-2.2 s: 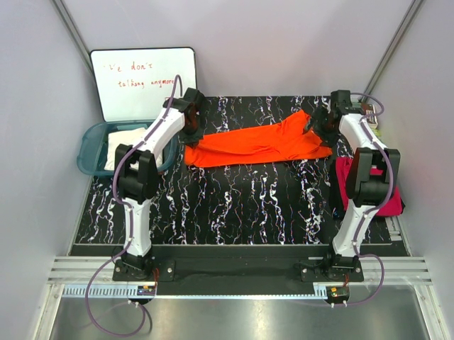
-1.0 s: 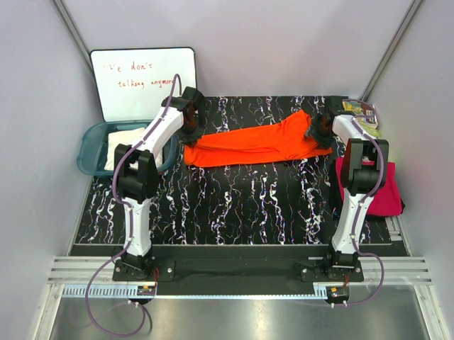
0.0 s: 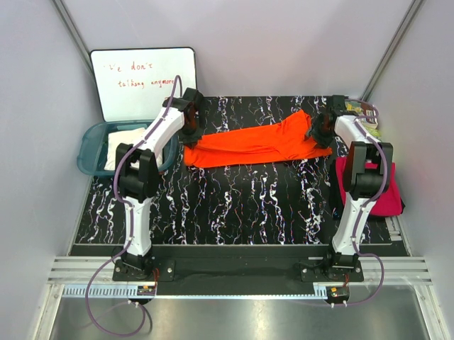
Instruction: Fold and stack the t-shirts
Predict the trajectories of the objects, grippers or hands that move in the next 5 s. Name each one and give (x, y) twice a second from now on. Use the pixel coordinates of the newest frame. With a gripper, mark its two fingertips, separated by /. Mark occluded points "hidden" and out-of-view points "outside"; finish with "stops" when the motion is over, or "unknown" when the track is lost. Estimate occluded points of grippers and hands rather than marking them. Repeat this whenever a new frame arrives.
orange t-shirt: (264, 144) (264, 144) (264, 143) (262, 141) (260, 140) (259, 141) (258, 141) (258, 141) (259, 150) (262, 159) (264, 168)
robot's left gripper: (192, 147)/(192, 147) (192, 147)/(192, 147) (192, 147)/(192, 147) (190, 146)/(190, 146) (190, 147)/(190, 147) (187, 147)/(187, 147) (183, 143)/(183, 143) (180, 148)/(180, 148) (179, 165)/(180, 165) (181, 174)/(181, 174) (188, 159)/(188, 159)
robot's right gripper: (305, 140)/(314, 147) (305, 145)/(313, 151) (307, 148)/(307, 148) (310, 127)/(310, 127) (306, 140)/(306, 140) (307, 130)/(307, 130) (299, 126)/(299, 126) (312, 120)/(312, 120) (311, 172)/(311, 172) (312, 200)/(312, 200) (310, 177)/(310, 177)

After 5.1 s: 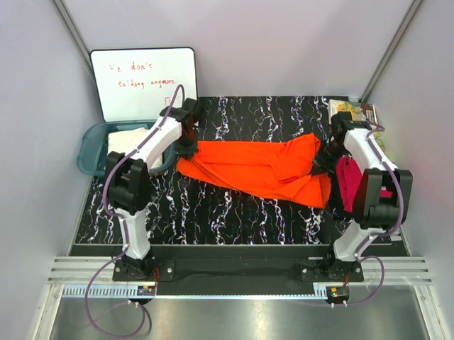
orange t-shirt: (264, 169) (262, 166) (260, 164) (258, 162) (258, 162) (258, 162) (258, 162) (258, 162) (258, 162) (254, 159) (238, 155)
robot's left gripper: (188, 159)/(188, 159) (184, 160)/(184, 160) (177, 166)/(191, 167) (174, 165)/(196, 166) (165, 149)/(189, 150) (165, 149)/(189, 150) (165, 150)/(189, 151) (171, 152)/(195, 155) (200, 150)/(200, 150) (201, 157)/(201, 157) (201, 184)/(201, 184)
robot's right gripper: (310, 175)/(310, 175) (307, 154)/(307, 154) (305, 150)/(305, 150) (305, 137)/(305, 137) (298, 133)/(313, 143) (293, 161)/(293, 161) (287, 149)/(287, 149) (277, 140)/(277, 140) (292, 161)/(292, 161) (291, 166)/(291, 166) (277, 136)/(277, 136)

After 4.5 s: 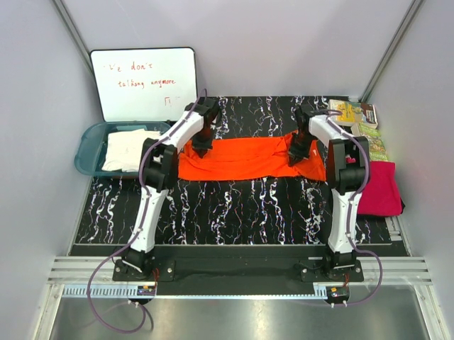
orange t-shirt: (255, 159) (239, 154) (243, 165) (244, 168) (247, 171) (251, 176) (258, 172) (260, 169) stops
robot's left gripper: (201, 157)/(201, 157) (201, 184)/(201, 184) (225, 210)/(225, 210) (212, 190)/(212, 190) (209, 193)/(209, 193) (204, 198)/(204, 198) (224, 208)/(224, 208) (230, 208)/(252, 213) (242, 211)/(261, 214) (253, 217)/(260, 218) (258, 220)/(258, 220)
robot's right gripper: (291, 166)/(291, 166) (277, 136)/(277, 136) (268, 131)/(268, 131) (268, 154)/(268, 154) (246, 202)/(246, 202) (262, 221)/(262, 221) (280, 210)/(280, 210) (280, 189)/(280, 189) (286, 182)/(286, 182) (287, 179)/(288, 179) (282, 179)/(283, 179)

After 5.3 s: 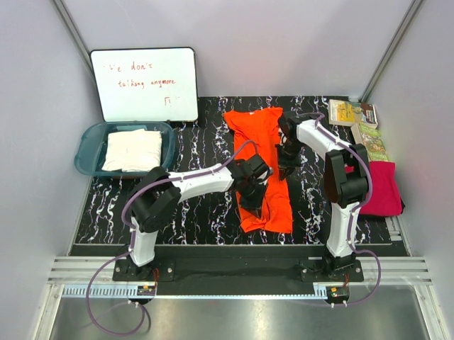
robot's left gripper: (260, 217)/(260, 217) (277, 207)/(277, 207) (246, 216)/(268, 227) (232, 212)/(253, 219) (232, 207)/(253, 212) (231, 195)/(252, 199) (232, 186)/(250, 188) (243, 215)/(243, 215) (252, 227)/(252, 227) (239, 237)/(239, 237) (225, 209)/(247, 211)
robot's right gripper: (280, 179)/(281, 179) (280, 185)/(281, 185) (280, 187)/(280, 187) (274, 180)/(274, 180) (268, 205)/(268, 205) (272, 218)/(272, 218) (279, 227)/(279, 227) (276, 225)/(276, 225) (276, 224)/(276, 224) (275, 223)/(275, 223) (281, 185)/(294, 189)

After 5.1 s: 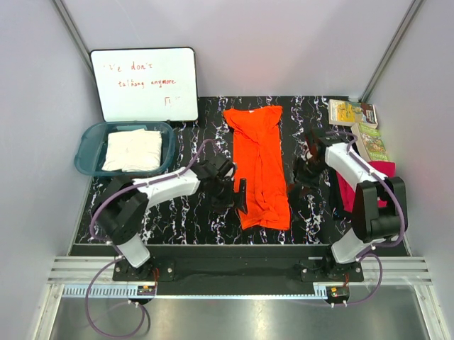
orange t-shirt: (260, 166) (260, 166) (260, 166) (259, 167) (258, 168) (258, 169) (258, 169) (257, 161) (256, 152) (257, 147) (257, 147)
robot's left gripper: (225, 213)/(247, 212) (236, 220)/(253, 215) (249, 228)/(251, 228) (240, 224)/(240, 224) (236, 227)/(236, 227) (238, 230)/(238, 230) (238, 231)/(238, 230) (239, 213)/(239, 213) (235, 177)/(236, 177) (227, 164)/(247, 159) (219, 163)/(240, 158)
robot's right gripper: (288, 192)/(300, 196) (290, 214)/(297, 218) (286, 217)/(292, 222) (288, 220)/(288, 220) (284, 218)/(294, 227) (282, 225)/(292, 236) (278, 224)/(278, 224) (278, 202)/(278, 202) (275, 177)/(275, 177) (276, 156)/(276, 156) (266, 139)/(280, 151)

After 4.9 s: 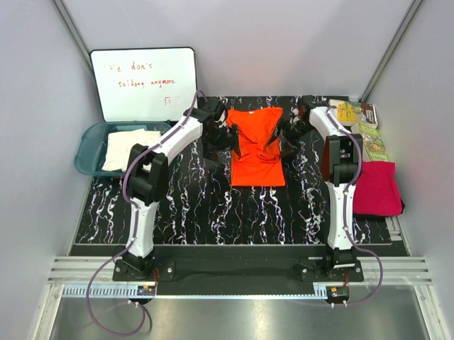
robot's left gripper: (219, 161)/(240, 156) (220, 167)/(241, 162) (219, 168)/(240, 163) (216, 172)/(236, 168) (214, 174)/(235, 171) (212, 173)/(233, 169) (209, 172)/(229, 168) (208, 173)/(229, 170) (228, 147)/(228, 147) (238, 157)/(238, 157) (242, 149)/(242, 149)
robot's right gripper: (266, 146)/(279, 157) (269, 146)/(269, 146) (262, 164)/(262, 164) (267, 142)/(267, 142) (268, 144)/(268, 144) (267, 155)/(267, 155) (259, 142)/(259, 142) (257, 138)/(257, 138) (258, 142)/(258, 142) (249, 167)/(249, 167) (247, 173)/(247, 173)

